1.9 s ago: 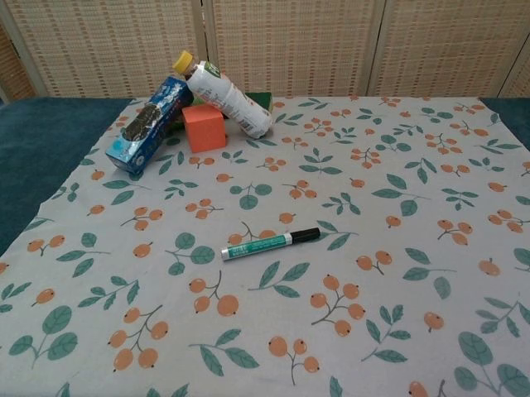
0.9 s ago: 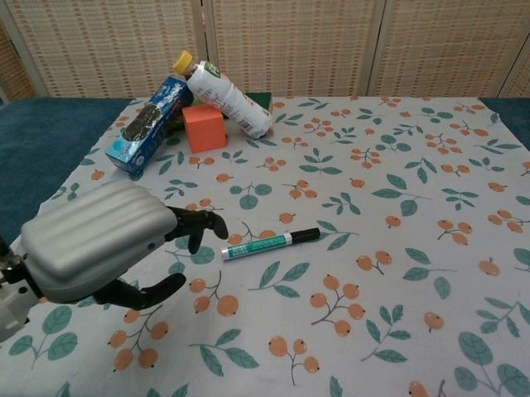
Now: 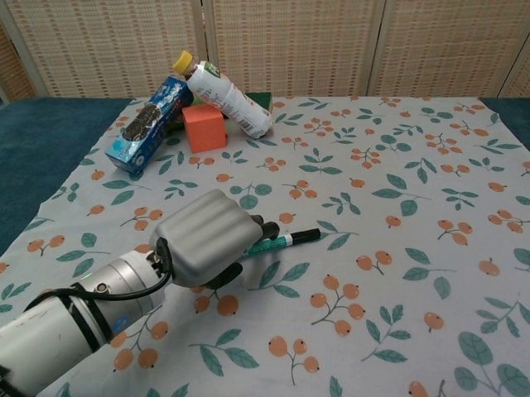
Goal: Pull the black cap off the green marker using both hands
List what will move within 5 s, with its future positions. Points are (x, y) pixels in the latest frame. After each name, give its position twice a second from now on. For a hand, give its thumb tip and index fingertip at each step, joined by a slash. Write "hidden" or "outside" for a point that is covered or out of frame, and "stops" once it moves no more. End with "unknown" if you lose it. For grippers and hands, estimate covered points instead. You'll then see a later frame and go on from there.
green and white marker: (259, 247) (256, 244) (249, 246) (247, 240) (246, 222) (233, 204) (238, 206) (239, 209) stops
black marker cap: (306, 237) (304, 236) (299, 246) (299, 239) (302, 218) (290, 198) (296, 201) (298, 206) stops
left robot hand: (240, 266)/(272, 238) (236, 257)/(260, 235) (231, 256)/(248, 239) (229, 250)/(245, 233) (229, 233)/(243, 214) (214, 217)/(229, 197) (219, 218)/(234, 198) (219, 221)/(235, 201) stops
right robot hand: outside outside outside outside (491, 218)/(474, 155) (346, 218)/(344, 185) (311, 218)/(311, 190) (300, 220)/(301, 197) (293, 219)/(295, 198) stops

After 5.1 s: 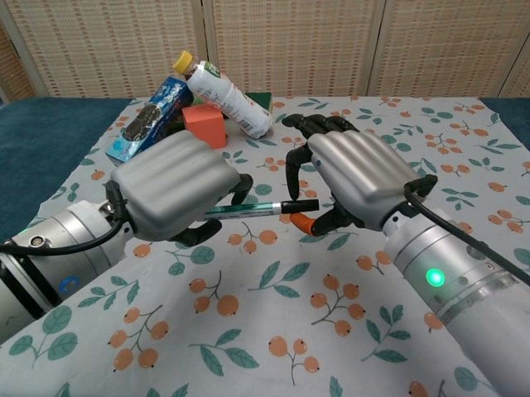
green and white marker: (240, 211) (241, 211) (237, 208) (235, 209) (235, 208) (236, 209) (237, 209) (236, 205) (217, 207) (188, 237) (182, 249)
black marker cap: (300, 206) (301, 206) (297, 200) (295, 204) (295, 204) (296, 206) (297, 208) (302, 206) (332, 202) (353, 236) (346, 240)
left robot hand: (219, 224)/(235, 204) (220, 225)/(236, 205) (217, 221)/(232, 201) (215, 221)/(231, 202) (215, 221)/(231, 201) (215, 221)/(231, 202) (216, 219)/(232, 200) (214, 215)/(229, 197) (192, 216)/(206, 199) (163, 246)/(176, 230) (159, 252)/(198, 216)
right robot hand: (293, 217)/(295, 198) (293, 216)/(301, 202) (293, 211)/(301, 199) (293, 210)/(273, 155) (294, 214)/(280, 178) (294, 214)/(290, 198) (295, 216)/(292, 201) (301, 214)/(297, 199) (331, 210)/(328, 195) (354, 244)/(348, 229) (368, 240)/(345, 193)

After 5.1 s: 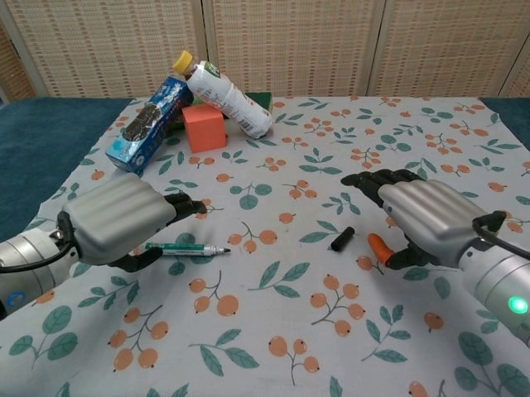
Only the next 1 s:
robot's left hand: (184, 227) (90, 177) unknown
robot's right hand: (366, 210) outside unknown

